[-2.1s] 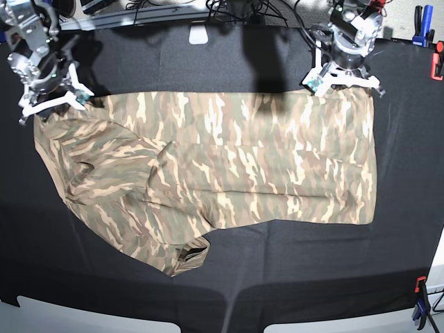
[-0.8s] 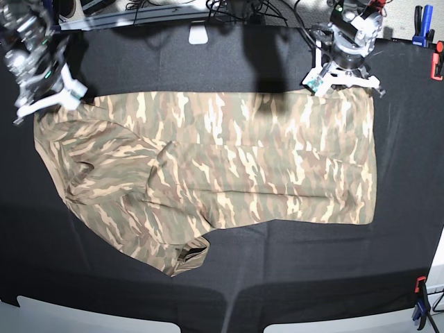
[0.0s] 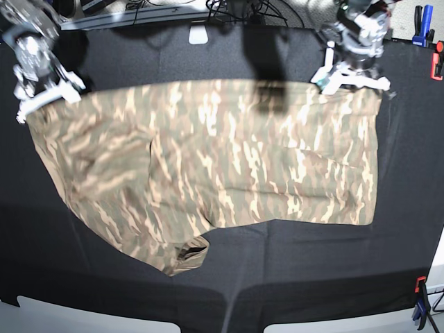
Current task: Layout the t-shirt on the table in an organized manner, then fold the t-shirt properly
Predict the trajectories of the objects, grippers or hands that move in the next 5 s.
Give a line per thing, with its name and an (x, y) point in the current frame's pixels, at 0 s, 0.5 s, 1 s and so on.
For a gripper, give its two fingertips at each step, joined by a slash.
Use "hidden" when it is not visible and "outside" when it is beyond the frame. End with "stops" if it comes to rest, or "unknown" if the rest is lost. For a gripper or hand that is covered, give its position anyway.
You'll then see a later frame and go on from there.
camouflage t-shirt: (204, 161) (206, 144) (208, 131) (209, 126) stops
robot's left gripper: (360, 91)/(360, 90) (367, 68)/(367, 67) (370, 54)/(370, 54) (372, 47)/(371, 46) (393, 48)/(377, 36) (417, 81)/(401, 72) (408, 215)/(387, 210) (401, 204)/(390, 209) (372, 193)/(363, 200) (364, 191)/(358, 195) (367, 195)/(367, 195)
robot's right gripper: (30, 110)/(30, 110) (31, 75)/(31, 76) (33, 50)/(33, 50) (37, 52)/(37, 53) (38, 42)/(33, 57) (70, 46)/(63, 61) (93, 98)/(79, 110) (95, 103)/(78, 112) (95, 104)/(78, 112) (92, 106)/(75, 115) (111, 128)/(93, 136)

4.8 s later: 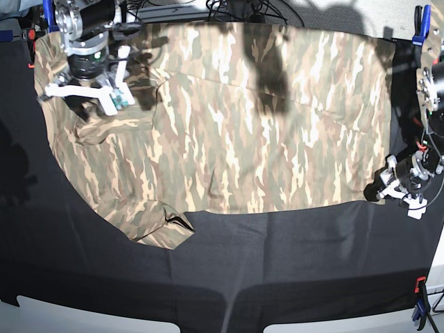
robot's right gripper: (101, 113)/(83, 122) (136, 173)/(120, 181) (159, 228)/(147, 237) (188, 217)/(183, 231) (155, 223)/(149, 237) (164, 219)/(160, 233) (167, 235)/(163, 245) (168, 234)/(164, 244) (165, 228)/(161, 238) (167, 226)/(163, 236) (163, 234)/(163, 234)

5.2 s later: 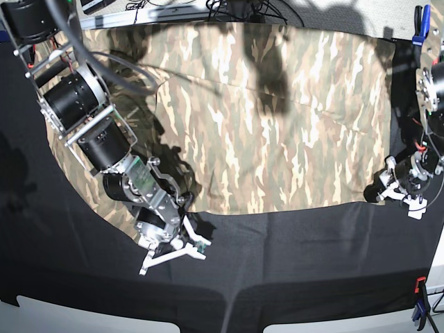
camouflage t-shirt: (210, 123) (211, 127) (210, 126) (208, 120) (207, 110) (207, 99) (207, 93) (206, 89) (205, 85) stops
robot's left gripper: (369, 199)/(369, 199) (366, 209)/(366, 209) (364, 190)/(364, 190) (357, 177)/(357, 177) (362, 142)/(362, 142) (375, 140)/(375, 139) (375, 116)/(375, 116) (373, 116)/(372, 115) (370, 96)/(369, 95) (375, 99)/(375, 99) (375, 106)/(374, 106)
robot's right gripper: (155, 244)/(154, 244) (143, 263)/(143, 264) (120, 256)/(120, 256) (122, 169)/(121, 169) (87, 125)/(86, 125) (84, 89)/(84, 90) (85, 60)/(85, 60) (76, 35)/(75, 35) (85, 39)/(84, 39) (92, 29)/(91, 29) (97, 86)/(96, 87)

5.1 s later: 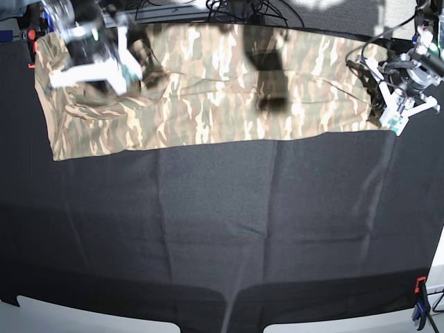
camouflage t-shirt: (206, 85) (206, 85) (207, 86) (210, 87) (210, 87) (210, 87) (210, 87) (210, 87) (210, 87) (210, 87) (229, 92)
robot's left gripper: (375, 106)/(374, 106) (375, 106)/(374, 106) (381, 99)/(367, 90) (407, 109)/(387, 102) (424, 114)/(404, 108) (411, 120)/(392, 115) (408, 123)/(392, 119) (398, 110)/(389, 111) (385, 97)/(378, 99) (368, 91)/(367, 91) (394, 113)/(394, 114)
robot's right gripper: (101, 99)/(100, 100) (69, 108)/(68, 108) (73, 107)/(62, 110) (71, 122)/(51, 130) (69, 139)/(46, 146) (63, 132)/(40, 136) (114, 117)/(94, 130) (126, 93)/(108, 104) (131, 91)/(115, 103) stops

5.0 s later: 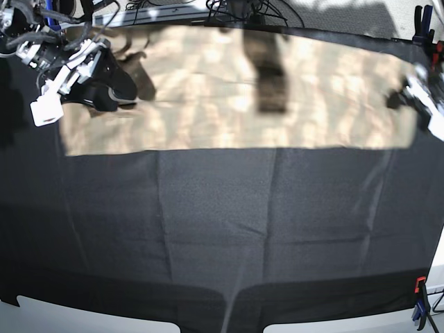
camouflage t-shirt: (229, 92) (255, 108) (244, 103) (236, 102) (230, 101) stops
robot's left gripper: (394, 113)/(394, 114) (426, 153)/(426, 153) (369, 147)/(369, 147) (316, 127)/(316, 127) (304, 117)/(303, 117) (311, 128)/(306, 126) (357, 148)/(347, 134) (392, 136)/(378, 127) (383, 131)/(370, 127) (373, 139)/(361, 137) (351, 130)/(351, 130)
robot's right gripper: (129, 91)/(113, 102) (129, 92)/(112, 103) (129, 92)/(113, 103) (129, 92)/(113, 103) (129, 92)/(113, 103) (128, 95)/(112, 106) (127, 109)/(110, 121) stops

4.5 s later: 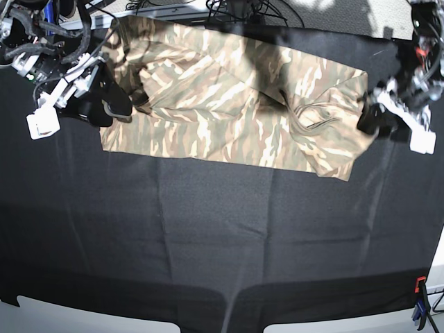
camouflage t-shirt: (229, 101) (228, 101) (226, 101) (223, 101) (223, 101) (224, 101) (224, 101) (223, 101) (223, 101) (222, 102) (215, 108)
robot's left gripper: (373, 137)/(362, 136) (353, 131)/(352, 130) (309, 124)/(309, 124) (237, 91)/(236, 91) (278, 112)/(267, 106) (277, 150)/(264, 137) (306, 127)/(289, 119) (305, 124)/(288, 116) (304, 125)/(287, 118) (304, 125)/(287, 117) (300, 124)/(284, 117)
robot's right gripper: (127, 109)/(110, 121) (127, 109)/(110, 121) (127, 109)/(110, 121) (127, 109)/(110, 121) (127, 109)/(110, 121) (127, 109)/(110, 121) (90, 116)/(70, 123) (107, 119)/(94, 119) (120, 115)/(109, 113) (149, 110)/(138, 111) (137, 119)/(136, 119)

